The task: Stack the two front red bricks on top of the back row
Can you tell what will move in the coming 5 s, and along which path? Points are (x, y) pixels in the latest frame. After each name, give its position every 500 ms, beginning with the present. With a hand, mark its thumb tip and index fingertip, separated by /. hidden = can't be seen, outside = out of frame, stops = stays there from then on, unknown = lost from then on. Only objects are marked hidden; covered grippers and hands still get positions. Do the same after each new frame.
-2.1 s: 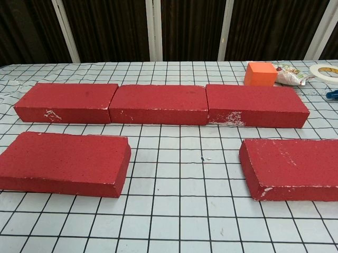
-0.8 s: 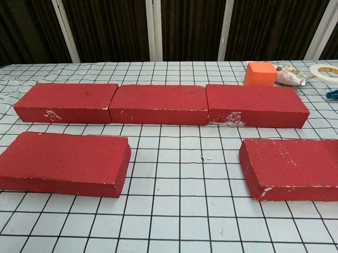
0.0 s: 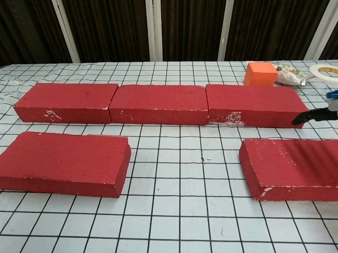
red brick with chipped edges: (302, 169) (302, 169) (302, 169) (302, 169) (302, 169) (300, 163) (296, 139) (271, 97) (222, 71) (197, 78) (185, 87)
right robot hand: (337, 178)/(293, 123) (323, 181)/(280, 130) (325, 183)/(282, 133) (326, 189)/(283, 138) (322, 190)/(279, 138) (317, 181)/(277, 132) (310, 156)/(271, 108) (276, 111)/(245, 68) (215, 79)/(199, 45) (190, 85)/(177, 56) (178, 93)/(167, 65)

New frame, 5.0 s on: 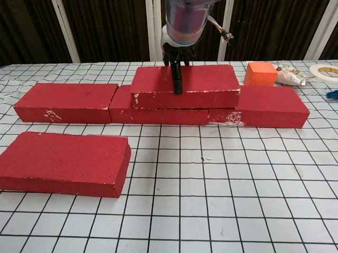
right robot hand: (178, 93)/(167, 65) (176, 91)/(165, 63) (180, 93)/(168, 65) (179, 94)/(168, 67) (177, 93)/(167, 66) (179, 84)/(165, 52) (201, 59)/(172, 12) (330, 62)/(333, 2) outside outside outside

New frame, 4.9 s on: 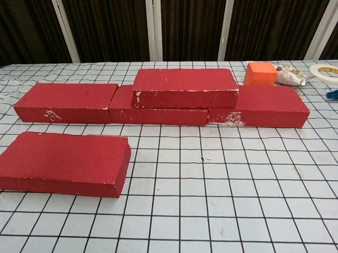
plain red brick: (61, 164) (61, 164) (61, 164) (61, 164) (62, 164) (63, 163) (63, 163) (63, 160) (66, 147) (64, 109) (67, 70)
left robot hand: outside (0, 167)/(45, 109) (23, 182)/(66, 125) (29, 181)/(71, 126) (36, 183)/(76, 130) (39, 182)/(79, 130) (41, 180)/(80, 131) (44, 177)/(80, 131) (45, 163)/(81, 117) (42, 121)/(80, 81) (47, 80)/(77, 43)

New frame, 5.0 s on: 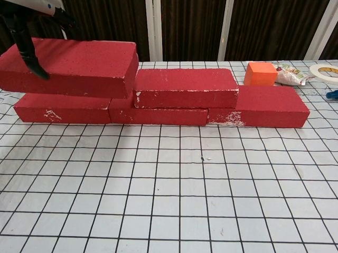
plain red brick: (67, 68) (67, 50) (60, 45) (65, 58) (69, 70) (74, 75) (79, 80) (82, 82) (85, 83) (87, 84) (87, 85)
left robot hand: (48, 77)/(77, 41) (49, 58)/(76, 26) (43, 51)/(69, 23) (48, 63)/(74, 37) (53, 75)/(79, 49) (59, 80)/(85, 55) (65, 85)/(91, 59) (69, 86)/(95, 61) (72, 88)/(98, 63) (74, 89)/(99, 64) (74, 90)/(99, 65)

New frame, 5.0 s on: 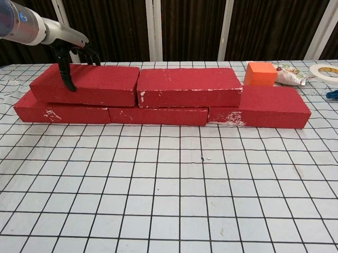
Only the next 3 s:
left robot hand: (74, 90)/(99, 65) (74, 91)/(100, 66) (76, 93)/(100, 67) (77, 95)/(101, 69) (79, 94)/(103, 66) (78, 92)/(101, 62) (58, 80)/(87, 41)

